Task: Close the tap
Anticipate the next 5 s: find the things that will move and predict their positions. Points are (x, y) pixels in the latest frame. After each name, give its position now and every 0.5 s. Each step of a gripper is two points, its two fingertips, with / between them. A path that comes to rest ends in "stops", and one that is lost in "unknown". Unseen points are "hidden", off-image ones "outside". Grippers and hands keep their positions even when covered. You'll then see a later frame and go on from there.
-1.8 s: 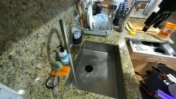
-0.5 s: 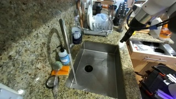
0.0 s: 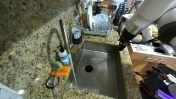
gripper: (119, 40)/(117, 49) (114, 47)/(114, 57) (107, 52)/(110, 62) (111, 57)/(116, 67) (116, 44)/(121, 53) (110, 42)/(117, 50) (110, 34)/(116, 41) (105, 35)/(111, 41) (101, 31)/(107, 37) (93, 31)/(99, 37) (82, 30)/(87, 37)

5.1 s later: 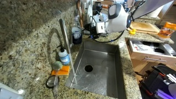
gripper: (83, 31)/(89, 37) (74, 24)/(79, 33) (74, 25)/(79, 34) (79, 33)/(83, 40) (73, 35)/(78, 42) (70, 33)/(75, 40) (67, 31)/(71, 39) (70, 34)/(75, 43) (72, 33)/(77, 41) (71, 31)/(76, 38) (70, 31)/(75, 38)

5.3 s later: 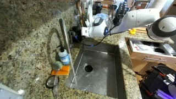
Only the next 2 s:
gripper: (70, 31)/(75, 38) (65, 33)/(70, 41) (64, 32)/(69, 39) (64, 31)/(69, 39) (63, 29)/(68, 37)

